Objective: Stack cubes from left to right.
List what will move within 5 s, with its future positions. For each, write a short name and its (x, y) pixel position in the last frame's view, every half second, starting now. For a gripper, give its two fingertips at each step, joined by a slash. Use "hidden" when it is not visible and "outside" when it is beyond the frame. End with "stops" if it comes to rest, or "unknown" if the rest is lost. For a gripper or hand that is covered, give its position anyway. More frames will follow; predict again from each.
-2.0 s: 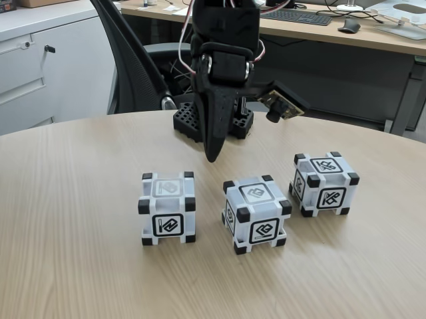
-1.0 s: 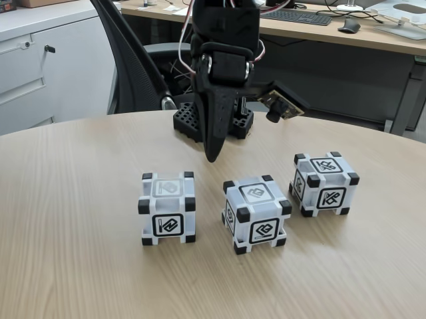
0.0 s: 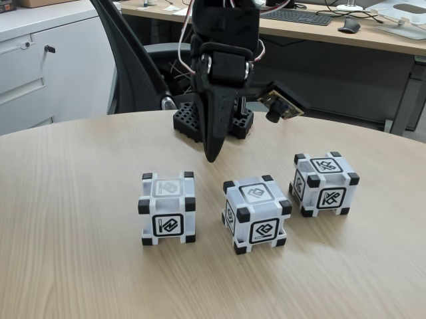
white cube with K-shaped symbol: (324, 184) (324, 184) (324, 184) (324, 184) (324, 184) (324, 184) (324, 184) (324, 184) (324, 184) (323, 181) (342, 173)
gripper: (214, 168)/(214, 168) (216, 128)/(216, 128) (217, 138)/(217, 138) (217, 167)/(217, 167) (275, 164)/(275, 164) (334, 150)/(334, 150) (306, 137)/(319, 156) (302, 136)/(335, 189) (288, 149)/(311, 214) (295, 171)/(307, 202) (303, 171)/(317, 201)

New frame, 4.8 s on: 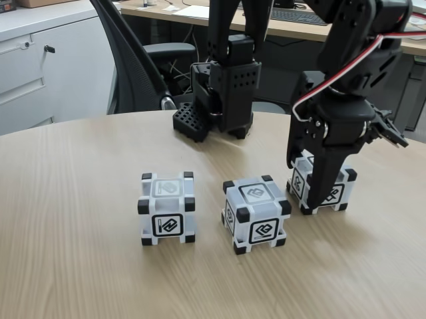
white cube with K-shaped symbol: (322, 181) (372, 160) (312, 163) (253, 166) (189, 162) (160, 158) (154, 165) (151, 169) stops
gripper: (294, 171)/(307, 202) (336, 158)/(360, 183) (287, 156)/(299, 184) (234, 161)/(234, 191) (171, 156)/(157, 185) (148, 150)/(129, 178) (147, 149)/(124, 189) (172, 153)/(154, 198) (250, 157)/(259, 205) (250, 166)/(259, 227) (248, 175)/(254, 222)

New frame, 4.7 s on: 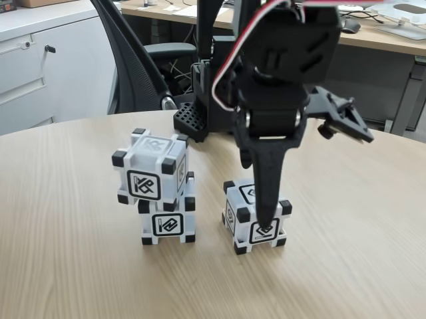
white cube with diamond-shaped symbol: (256, 214) (253, 212) (249, 211) (246, 209) (246, 209) (246, 209) (246, 209) (239, 191) (239, 191) (254, 179) (283, 116)
gripper: (249, 168)/(258, 232) (248, 176)/(252, 208) (249, 174)/(252, 206) (260, 147)/(260, 147) (257, 156)/(266, 193) (250, 171)/(266, 243) (244, 167)/(255, 233) (243, 170)/(249, 209) (243, 170)/(248, 206) (259, 162)/(264, 194) (285, 115)/(300, 125)

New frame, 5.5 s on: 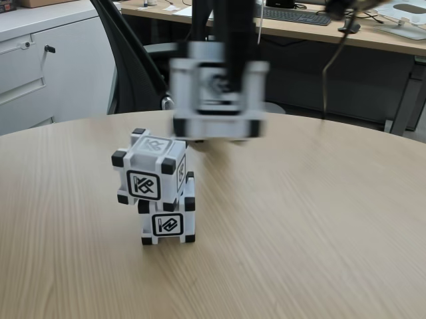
white cube with K-shaped symbol: (151, 169) (151, 169) (151, 169) (151, 169) (151, 169) (152, 167) (152, 167) (151, 171) (150, 180) (150, 178) (155, 175)
white cube with diamond-shaped symbol: (218, 92) (123, 83) (129, 93) (135, 115) (140, 120) (147, 123) (147, 123) (142, 127) (137, 137) (136, 135) (154, 117)
gripper: (224, 99)/(226, 101) (143, 92)/(119, 92) (157, 88)/(139, 97) (155, 108)/(149, 128) (153, 108)/(153, 128) (158, 113)/(161, 137) (158, 113)/(161, 137) (158, 121)/(153, 143) (155, 129)/(149, 151) (156, 127)/(149, 149) (166, 105)/(166, 124)

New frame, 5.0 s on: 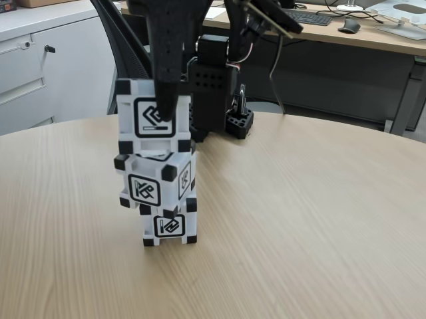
white cube with diamond-shaped symbol: (154, 117) (157, 119) (160, 121) (162, 124) (162, 129) (162, 134) (161, 130) stops
gripper: (166, 105)/(166, 124) (162, 105)/(165, 124) (162, 105)/(169, 124) (161, 104)/(175, 127) (161, 102)/(178, 131) (164, 97)/(169, 108) (164, 96)/(168, 105) (164, 91)/(164, 91) (164, 75)/(164, 75) outside outside

